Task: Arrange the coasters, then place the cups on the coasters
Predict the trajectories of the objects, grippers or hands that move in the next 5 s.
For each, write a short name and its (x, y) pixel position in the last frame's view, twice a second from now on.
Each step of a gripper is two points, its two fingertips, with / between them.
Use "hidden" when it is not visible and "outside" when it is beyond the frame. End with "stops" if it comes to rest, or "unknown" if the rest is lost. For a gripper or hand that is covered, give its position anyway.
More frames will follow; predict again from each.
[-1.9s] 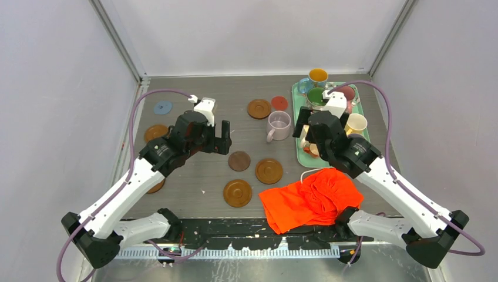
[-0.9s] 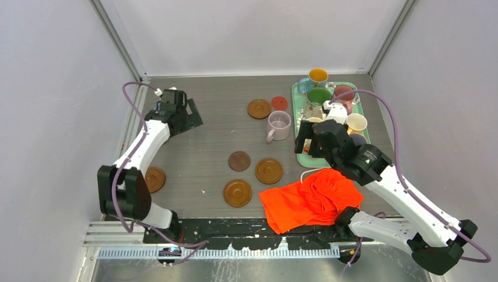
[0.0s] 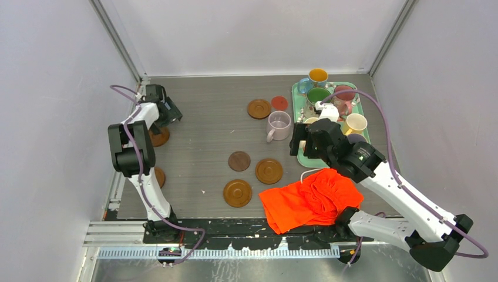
brown wooden coaster: (159, 136) (164, 132) (169, 128) (189, 112) (196, 108) stops
brown wooden coaster: (259, 109) (259, 109) (259, 109) (259, 109) (259, 109) (259, 109) (259, 109) (259, 109) (259, 109) (247, 107) (237, 106)
robot's left gripper: (162, 132)/(178, 121) (160, 133)/(175, 122) (172, 126)/(188, 115) (196, 106)/(213, 98) (201, 106)/(217, 98) (203, 95)/(220, 87) (249, 100)/(268, 96) (258, 108)/(275, 103) (258, 108)/(275, 102) (244, 105)/(261, 98) (233, 104)/(250, 97)

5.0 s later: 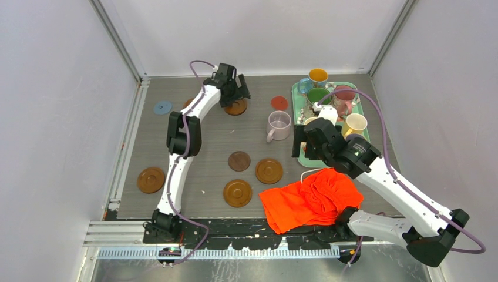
robot's left gripper: (233, 104)/(249, 97) (228, 106)/(245, 99) (227, 105)/(244, 99) (233, 98)/(250, 92) (267, 98)/(284, 94) (281, 102)/(296, 97) (279, 103)/(294, 97) (268, 105)/(284, 100) (274, 101)/(289, 98) (287, 101)/(299, 96) (286, 101)/(299, 96)

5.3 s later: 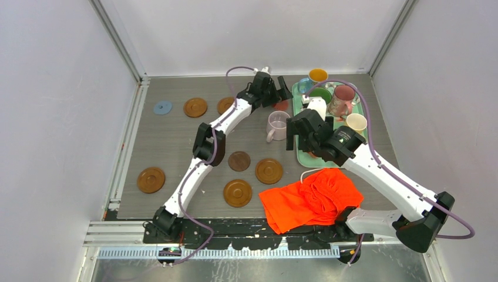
small red coaster: (279, 103) hidden (279, 103) (279, 103) (279, 103) (279, 103) (279, 103) (279, 103) (275, 103) (264, 104) (253, 105)
robot's left gripper: (276, 102)/(292, 96) (269, 102)/(287, 103) (272, 105)/(289, 111) (271, 106)/(286, 108) (264, 105)/(275, 104) (252, 110)/(267, 109) (243, 97)/(259, 95) (240, 98)/(257, 96) (238, 100)/(255, 98) (222, 110)/(240, 107) (217, 122)/(234, 118)
robot's right gripper: (292, 141)/(317, 141) (291, 139)/(317, 139) (291, 138)/(317, 138) (292, 137)/(318, 137) (285, 110)/(309, 114) (278, 92)/(297, 98) (275, 93)/(292, 98) (274, 95)/(290, 100) (270, 95)/(286, 100) (252, 103)/(267, 106) (246, 107)/(261, 109)

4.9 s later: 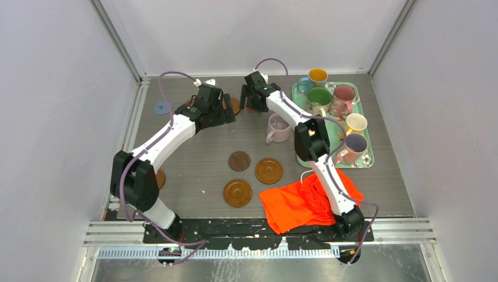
small red coaster: (254, 105) (253, 105) (253, 105) hidden hidden hidden hidden (246, 111) (244, 115) (238, 127) (232, 141)
robot's left gripper: (217, 122)/(234, 118) (218, 121)/(235, 117) (220, 122)/(237, 118) (221, 122)/(238, 118) (219, 124)/(236, 119) (211, 133)/(228, 127) (206, 134)/(223, 127) (207, 133)/(224, 126) (207, 133)/(224, 126) (206, 136)/(223, 129) (212, 147)/(229, 140)
robot's right gripper: (244, 107)/(259, 110) (256, 96)/(273, 100) (251, 96)/(264, 97) (246, 102)/(257, 101) (243, 109)/(251, 107) (238, 126)/(247, 124) (250, 96)/(260, 97) (249, 99)/(257, 99) (247, 102)/(251, 103) (236, 122)/(239, 122) (240, 113)/(254, 117)

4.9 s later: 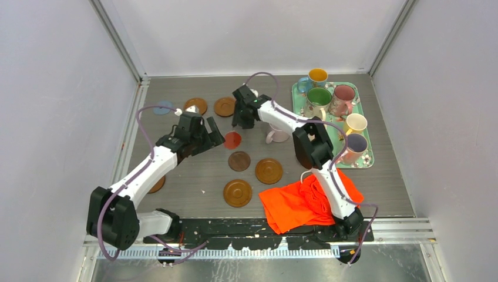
small red coaster: (232, 140) (232, 142) (231, 142) (230, 141) (227, 138) (226, 138) (226, 138) (226, 138) (218, 136) (196, 134) (176, 136)
robot's left gripper: (207, 148)/(224, 140) (230, 141)/(250, 137) (220, 143)/(241, 144) (220, 141)/(240, 142) (218, 138)/(235, 136) (200, 138)/(217, 133) (211, 142)/(231, 140) (216, 138)/(235, 137) (214, 138)/(230, 136) (189, 136)/(204, 130) (166, 141)/(179, 133)
robot's right gripper: (235, 125)/(243, 127) (257, 83)/(279, 90) (282, 94)/(305, 102) (287, 97)/(311, 104) (288, 100)/(312, 107) (289, 105)/(313, 112) (290, 106)/(314, 112) stops

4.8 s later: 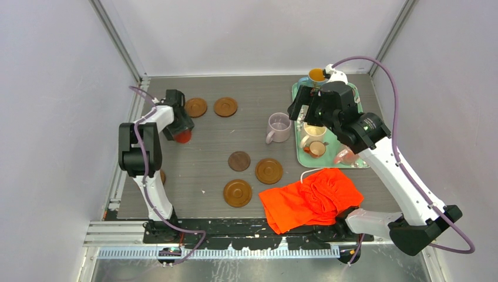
small red coaster: (182, 136) (167, 136) (157, 137) stops
dark walnut coaster: (239, 161) (239, 161) (239, 161) (239, 161) (239, 161) (239, 161) (239, 161) (239, 161) (238, 161) (223, 153) (211, 148)
robot's left gripper: (175, 140)/(189, 132) (157, 142)/(169, 133) (152, 140)/(164, 132) (151, 138)/(168, 128) (161, 133)/(180, 123) (197, 150)/(218, 145) (216, 161)/(237, 160) (216, 162)/(237, 162) (211, 157)/(232, 156) (195, 156)/(215, 151) (182, 155)/(201, 147)
robot's right gripper: (290, 110)/(315, 114) (290, 109)/(314, 113) (289, 110)/(313, 114) (288, 110)/(313, 114) (288, 111)/(312, 114) (288, 118)/(311, 123) (289, 127)/(312, 131) stops

